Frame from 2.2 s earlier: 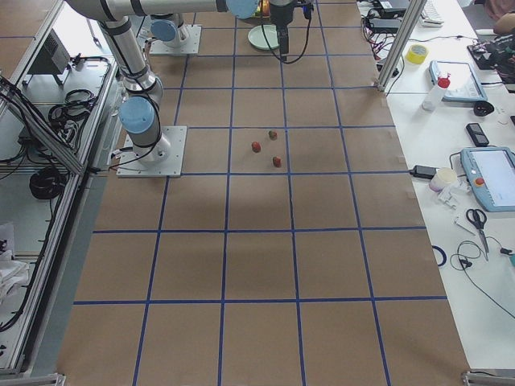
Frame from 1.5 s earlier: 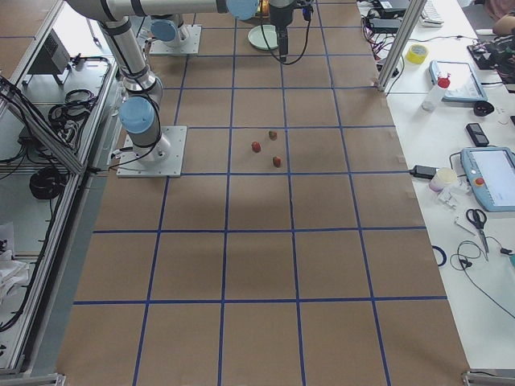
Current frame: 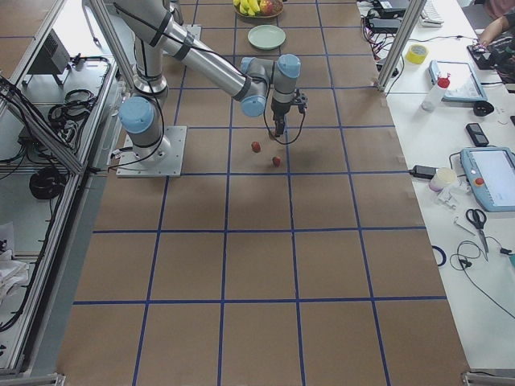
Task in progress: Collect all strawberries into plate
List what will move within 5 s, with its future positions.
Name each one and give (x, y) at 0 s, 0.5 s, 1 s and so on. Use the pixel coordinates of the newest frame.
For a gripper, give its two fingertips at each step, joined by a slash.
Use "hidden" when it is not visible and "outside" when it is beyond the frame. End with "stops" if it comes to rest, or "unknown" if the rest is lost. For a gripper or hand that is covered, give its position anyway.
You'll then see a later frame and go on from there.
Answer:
dark red strawberry: (273, 135) (274, 134) (275, 132) (275, 122) (273, 103) (272, 85) (274, 85) (275, 85) hidden hidden hidden
robot's left gripper: outside/(285, 2) outside/(284, 2) outside/(282, 4) outside/(282, 3) outside/(283, 2) outside/(283, 2) outside outside outside (274, 1)/(277, 11) (279, 30)/(285, 39)
robot's right gripper: (276, 121)/(277, 136) (271, 127)/(273, 142) (271, 133)/(272, 139) (276, 121)/(276, 126) (271, 99)/(270, 104) (274, 82)/(272, 87) (276, 78)/(274, 84) (278, 79)/(276, 89) (274, 101)/(272, 112) (268, 128)/(267, 140) (260, 143)/(257, 154)

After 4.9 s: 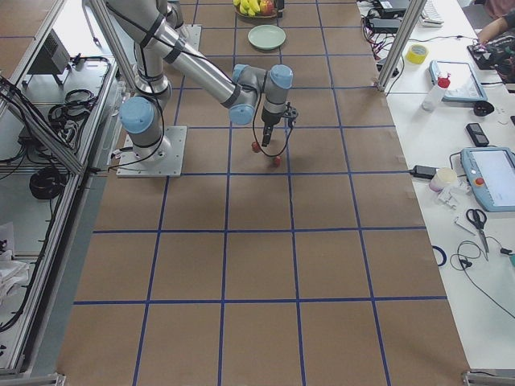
red strawberry: (256, 147) (256, 147) (256, 147) (257, 131) (257, 112) (259, 97) (261, 86) (263, 75) (264, 75) hidden hidden
robot's left gripper: (279, 25)/(284, 33) (278, 54)/(284, 64) (275, 69)/(281, 79) (275, 75)/(280, 83) (276, 76)/(278, 80) (277, 54)/(278, 58) (274, 37)/(275, 41) (270, 32)/(270, 35) (272, 29)/(272, 35) (274, 31)/(274, 40) (268, 54)/(266, 63)
robot's right gripper: (260, 142)/(258, 153) (257, 146)/(256, 153) (260, 143)/(259, 149) (264, 121)/(264, 127) (259, 100)/(258, 105) (254, 85)/(252, 90) (262, 75)/(261, 80) (266, 70)/(264, 76) (270, 67)/(266, 79) (280, 83)/(278, 98) (285, 115)/(285, 131)

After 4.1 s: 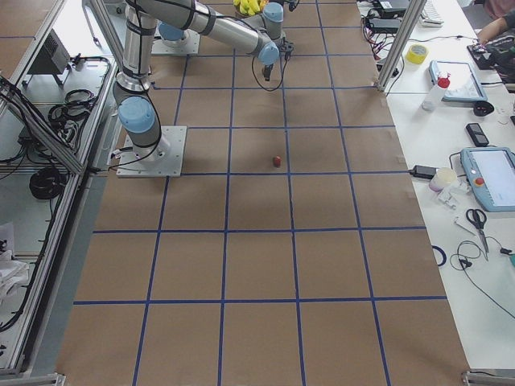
red strawberry: (265, 75) hidden hidden hidden hidden (275, 57) (278, 29) hidden hidden hidden hidden
red strawberry: (277, 162) (277, 162) (277, 162) (277, 162) (277, 162) (277, 161) (278, 153) (272, 125) (265, 97) (260, 77) (261, 74)
robot's left gripper: (273, 27)/(273, 35) (273, 35)/(273, 44) (267, 57)/(264, 66) (264, 66)/(262, 74) (263, 71)/(263, 74) (273, 59)/(273, 62) (276, 31)/(277, 34) (267, 30)/(268, 33) (271, 19)/(272, 28) (272, 7)/(274, 16) (272, 8)/(273, 17)
robot's right gripper: (272, 68)/(269, 81) (281, 89)/(280, 104) (285, 120)/(285, 137) (282, 141)/(284, 159) (277, 150)/(279, 167) (277, 159)/(278, 167) (278, 155)/(279, 161) (277, 126)/(277, 132) (266, 95)/(264, 100) (261, 73)/(260, 78) (261, 68)/(260, 75)

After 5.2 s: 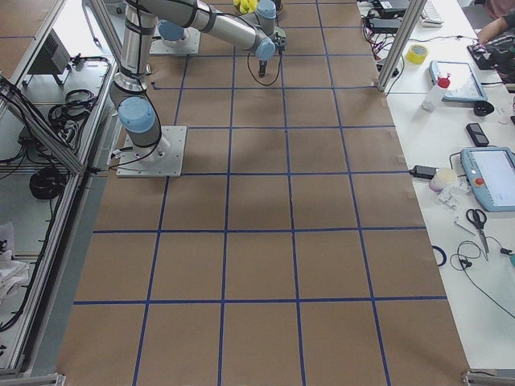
red strawberry: (261, 73) (261, 73) (261, 73) (261, 73) (261, 73) (261, 73) hidden hidden hidden hidden (263, 43)
robot's left gripper: (271, 9)/(273, 18) (266, 21)/(267, 30) (267, 41)/(262, 51) (266, 58)/(257, 64) (266, 65)/(255, 72) (265, 67)/(256, 74) (262, 72)/(258, 74) (271, 58)/(268, 61) (278, 31)/(276, 34) (269, 33)/(268, 36) (271, 27)/(268, 34)
robot's right gripper: (263, 65)/(262, 75) (273, 60)/(272, 74) (273, 39)/(272, 53) (279, 35)/(279, 49) (285, 35)/(285, 50) (280, 37)/(281, 51) (284, 42)/(285, 58) (280, 36)/(280, 54) (280, 39)/(279, 56) (282, 42)/(280, 59) (283, 42)/(282, 58)

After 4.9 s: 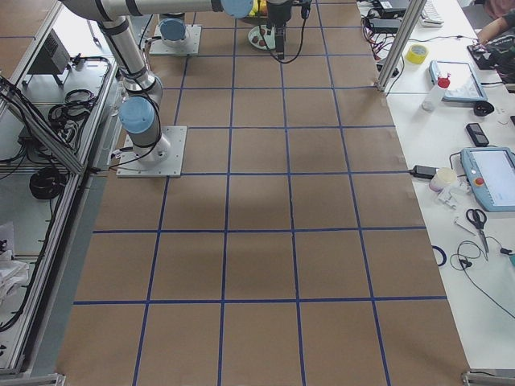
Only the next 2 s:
robot's left gripper: (270, 29)/(267, 36) (278, 7)/(275, 15) outside outside outside

